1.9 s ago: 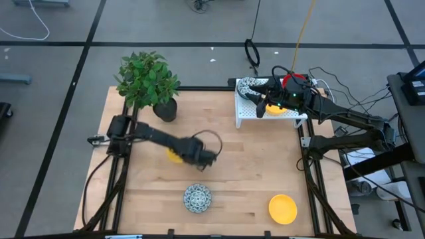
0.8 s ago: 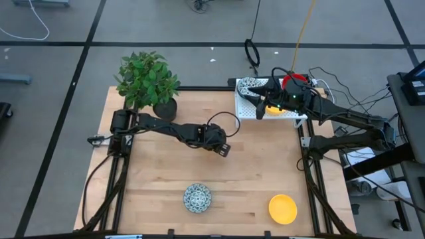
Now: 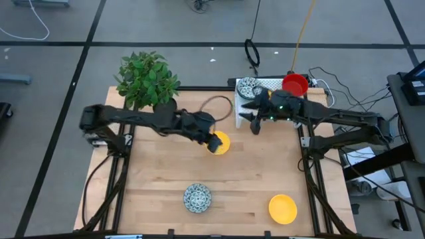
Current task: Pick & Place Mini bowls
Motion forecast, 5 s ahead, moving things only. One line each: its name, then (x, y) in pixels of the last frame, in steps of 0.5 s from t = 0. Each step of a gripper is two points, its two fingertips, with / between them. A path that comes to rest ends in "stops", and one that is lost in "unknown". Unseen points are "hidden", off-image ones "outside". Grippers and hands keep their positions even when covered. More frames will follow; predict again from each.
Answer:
yellow mini bowl: (218, 143) (217, 143) (217, 142) (218, 142) (222, 140) (230, 124) (254, 92) (273, 85) (276, 93) (276, 97) (276, 100)
robot's left gripper: (218, 140)/(222, 144) (202, 126)/(206, 129) (202, 129)/(205, 132) (201, 132)/(205, 135) (201, 132)/(205, 136) (201, 131)/(205, 135) (201, 127)/(205, 130) stops
robot's right gripper: (239, 113)/(242, 107) (221, 140)/(221, 133) (220, 160)/(217, 153) (221, 155)/(219, 149) (226, 153)/(226, 153) (225, 139)/(225, 139) (247, 103)/(247, 103) (266, 94)/(266, 94) (269, 101)/(269, 101) (267, 104)/(267, 104) (266, 106)/(268, 105)

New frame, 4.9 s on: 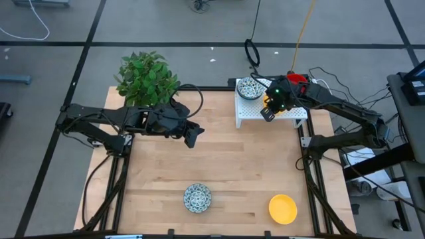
yellow mini bowl: (283, 209) (283, 209) (283, 209) (283, 209) (283, 209) (283, 208) (285, 205) (280, 193) (260, 171) (265, 118) (273, 96)
robot's left gripper: (201, 126)/(204, 129) (201, 126)/(204, 130) (200, 130)/(204, 134) (193, 141)/(196, 145) (187, 141)/(190, 146) (187, 137)/(191, 142) (187, 137)/(191, 141) (187, 137)/(191, 141) (187, 136)/(191, 141) (188, 136)/(192, 140) (192, 136)/(196, 140)
robot's right gripper: (266, 106)/(267, 105) (267, 106)/(270, 103) (264, 125)/(266, 121) (276, 169)/(275, 164) (278, 200)/(276, 196) (283, 197)/(280, 193) (281, 198)/(279, 194) (279, 195)/(279, 195) (258, 159)/(258, 159) (268, 99)/(268, 99) (283, 89)/(283, 89)

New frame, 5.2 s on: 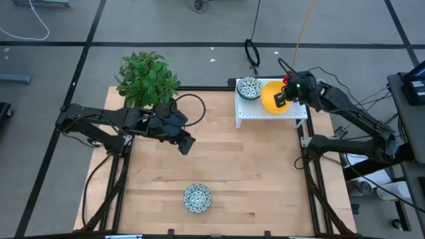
blue and white patterned bowl: (197, 198) (197, 198) (197, 198) (197, 198) (201, 191) (207, 181) (213, 170) (216, 158) (218, 145) (220, 134) (220, 133)
robot's left gripper: (192, 136)/(196, 140) (192, 136)/(196, 140) (192, 136)/(196, 140) (191, 173)/(195, 177) (189, 184)/(194, 189) (188, 190)/(190, 192) (202, 172)/(203, 172) (211, 137)/(211, 137) (211, 129)/(213, 129) stops
robot's right gripper: (284, 89)/(284, 89) (285, 91)/(285, 91) (283, 85)/(286, 83) (278, 84)/(282, 81) (278, 82)/(282, 79) (278, 82)/(282, 79) (278, 82)/(282, 79) (269, 91)/(271, 88) (254, 109)/(256, 105) (247, 123)/(248, 116) (245, 126)/(246, 118)

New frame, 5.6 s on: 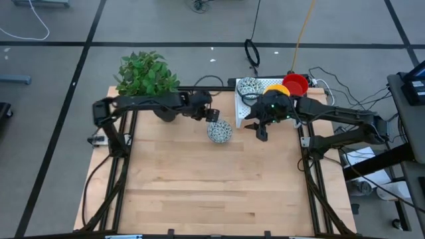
blue and white patterned bowl: (220, 131) (220, 131) (220, 131) (220, 131) (222, 129) (232, 105) (246, 76) (250, 80) (251, 82) (251, 85) (251, 86)
robot's left gripper: (207, 116)/(214, 118) (204, 118)/(209, 122) (181, 125)/(186, 131) (176, 126)/(182, 131) stops
robot's right gripper: (244, 127)/(245, 120) (235, 139)/(235, 132) (231, 147)/(230, 140) (225, 147)/(224, 139) (222, 141)/(222, 140) (226, 123)/(226, 123) (239, 88)/(239, 88) (244, 90)/(244, 90) (246, 93)/(246, 93) (245, 94)/(246, 93) (246, 92)/(249, 88)

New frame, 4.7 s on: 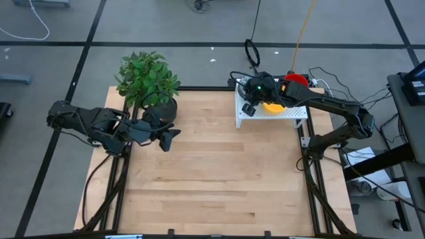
robot's left gripper: (176, 125)/(181, 131) (175, 125)/(181, 131) (176, 130)/(181, 136) (176, 132)/(180, 140) (167, 118)/(173, 125) (172, 132)/(176, 138) (178, 140)/(180, 145) (175, 137)/(176, 142) (175, 133)/(176, 137) stops
robot's right gripper: (245, 95)/(246, 92) (260, 80)/(264, 76) (281, 82)/(286, 79) (277, 88)/(282, 85) (273, 85)/(278, 81) (283, 86)/(287, 82) (278, 103)/(280, 99) (276, 112)/(277, 108) (272, 118)/(273, 116) stops

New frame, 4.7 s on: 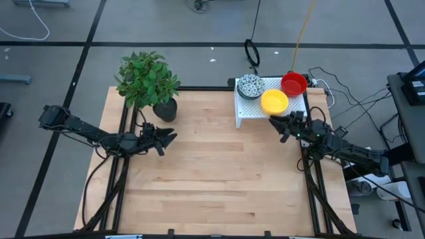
robot's left gripper: (175, 130)/(177, 135) (173, 129)/(175, 133) (163, 120)/(162, 124) (149, 111)/(145, 114) (145, 109)/(141, 112) stops

